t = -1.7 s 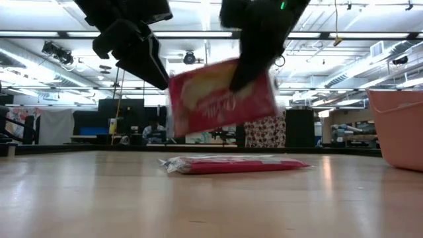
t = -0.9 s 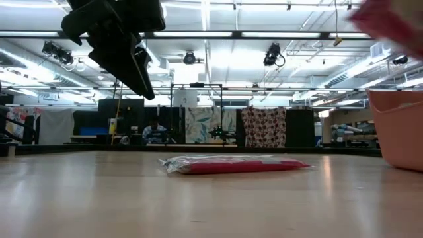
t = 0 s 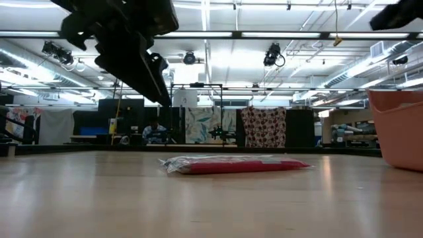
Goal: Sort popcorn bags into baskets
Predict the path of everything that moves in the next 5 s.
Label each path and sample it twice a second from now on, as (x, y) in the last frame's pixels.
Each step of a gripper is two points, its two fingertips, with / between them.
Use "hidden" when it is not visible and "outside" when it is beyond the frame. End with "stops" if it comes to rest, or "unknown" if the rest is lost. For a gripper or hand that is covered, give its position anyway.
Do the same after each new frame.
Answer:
robot's left gripper: (168, 105)/(159, 101) (158, 109)/(141, 103) (160, 107)/(143, 101) (161, 107)/(143, 101) (162, 107)/(145, 101) (162, 107)/(145, 101) (160, 107)/(142, 101) (173, 122)/(154, 124) (174, 145)/(154, 163) (172, 157)/(158, 170) (164, 159)/(164, 160)
robot's right gripper: outside outside outside/(411, 61) outside/(380, 49) outside outside outside outside outside outside/(350, 9) (322, 5)/(303, 20)

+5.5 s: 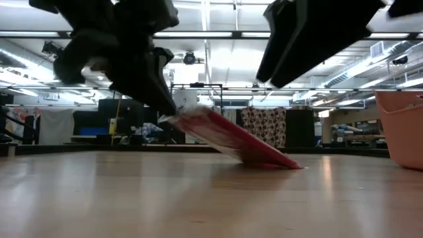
red popcorn bag: (231, 138) (237, 126) (270, 97) (320, 55) (370, 13) hidden (412, 100) stops
robot's left gripper: (175, 115)/(175, 115) (188, 91)/(188, 91) (192, 86)/(191, 85) (190, 84)/(184, 83) (185, 90)/(178, 90) (184, 91)/(177, 91) (181, 94)/(174, 94) (181, 94)/(174, 94) (182, 86)/(174, 85) (164, 40)/(157, 32) (150, 47)/(144, 37)
robot's right gripper: (275, 84)/(262, 78) (233, 92)/(230, 82) (228, 98)/(227, 93) (251, 76)/(251, 76) outside outside outside outside outside (405, 3)/(405, 12) (364, 31)/(364, 32)

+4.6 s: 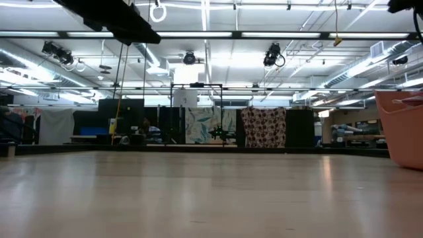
robot's left gripper: (161, 40)/(153, 32) (148, 48)/(143, 38) (134, 62)/(130, 54) (125, 64)/(123, 57) (125, 69)/(122, 63) (123, 68)/(120, 61) (121, 67)/(118, 60) (120, 70)/(117, 64) (121, 67)/(117, 65) stops
robot's right gripper: (393, 3)/(393, 9) (356, 32)/(356, 33) (320, 34)/(320, 35) (320, 39)/(320, 40) (331, 43)/(330, 43) (336, 45)/(336, 46) (334, 53)/(334, 54) stops

